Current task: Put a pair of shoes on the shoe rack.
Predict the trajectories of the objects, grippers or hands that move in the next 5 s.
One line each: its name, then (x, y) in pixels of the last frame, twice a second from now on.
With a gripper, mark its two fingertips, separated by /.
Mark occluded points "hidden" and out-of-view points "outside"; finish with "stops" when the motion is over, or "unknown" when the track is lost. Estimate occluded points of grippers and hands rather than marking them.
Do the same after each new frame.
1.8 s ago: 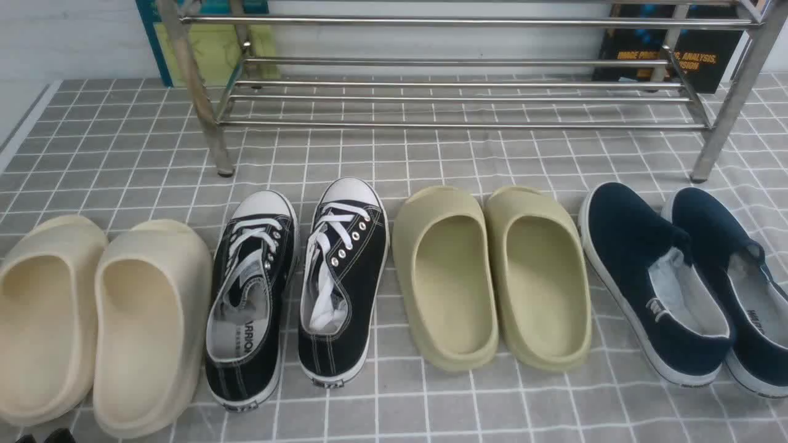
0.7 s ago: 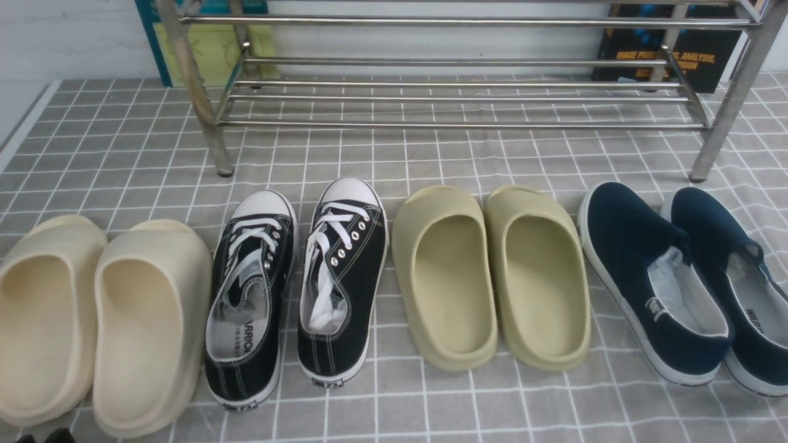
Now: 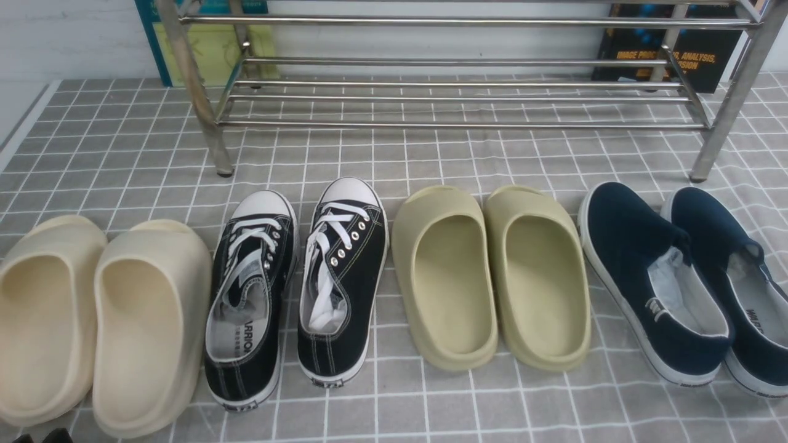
black lace-up sneaker: (250, 299) (250, 299) (250, 299) (250, 299) (250, 299) (250, 299) (249, 300) (262, 221) (301, 152) (297, 111) (301, 94)
robot's left gripper: outside (30, 440)/(63, 433) (96, 411)/(92, 390) (76, 361)/(77, 347) (45, 345)/(45, 345) (187, 322)/(223, 319) (220, 339)/(233, 338) (217, 236)/(217, 236) (268, 173)/(268, 173) (275, 117)/(275, 117) (279, 94)/(280, 94)

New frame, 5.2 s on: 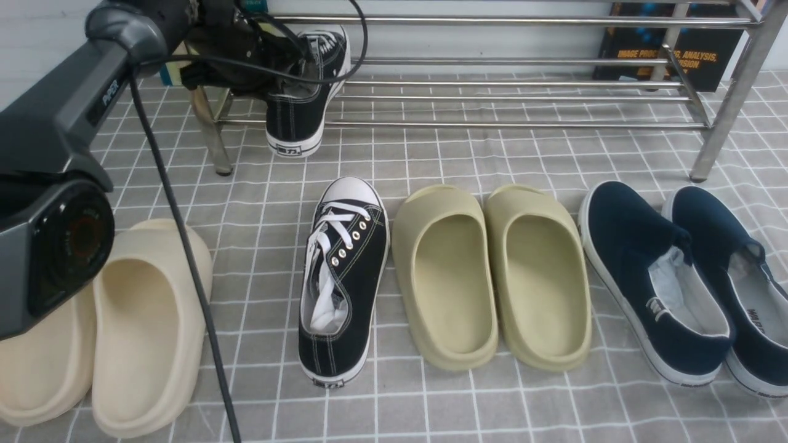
black lace-up sneaker: (342, 282) (342, 282) (342, 282) (342, 282) (342, 282) (342, 279) (344, 253) (362, 177) (380, 101) (377, 94) (375, 96)
robot's left gripper: (278, 89)/(281, 88) (254, 91)/(278, 85) outside (265, 280)/(265, 280) (282, 287)/(294, 286) (289, 318)/(316, 317) (314, 254)/(314, 254) (353, 170)/(353, 170) (366, 97)/(366, 97) (350, 94)/(357, 90) (304, 54)/(326, 49)

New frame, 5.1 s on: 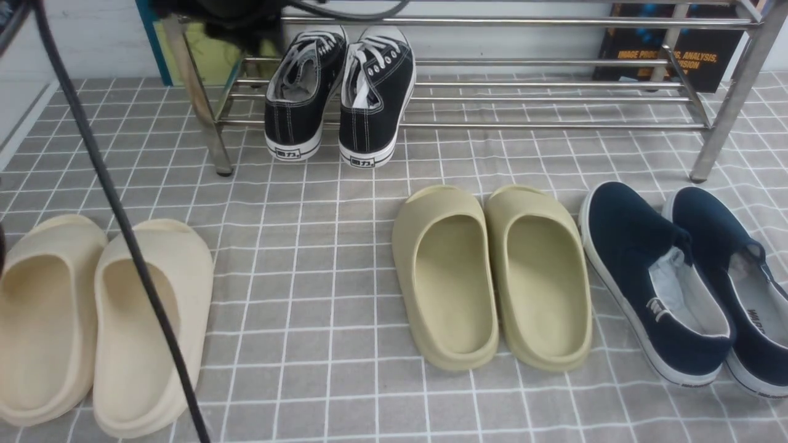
robot's left gripper: (268, 48)/(288, 46) (284, 146)/(284, 146) (302, 117)/(302, 117) (333, 150)/(333, 150) (379, 141)/(379, 141) (359, 133)/(359, 133) outside (57, 113)/(57, 113) outside outside outside

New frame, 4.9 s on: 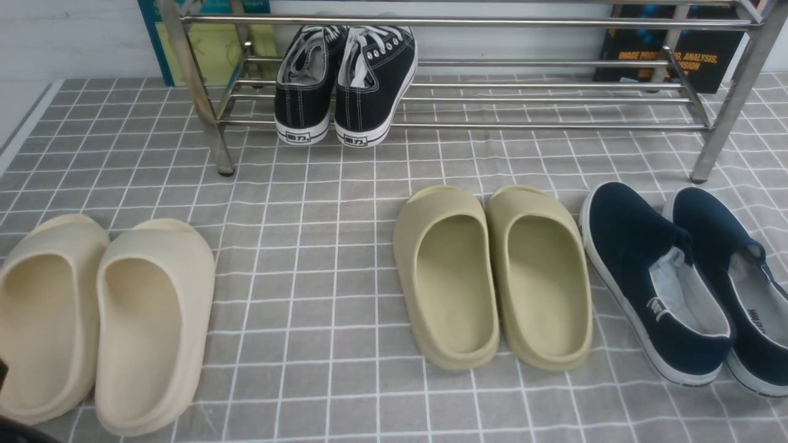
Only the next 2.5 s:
robot's left gripper: outside (16, 427)/(16, 427) outside stops

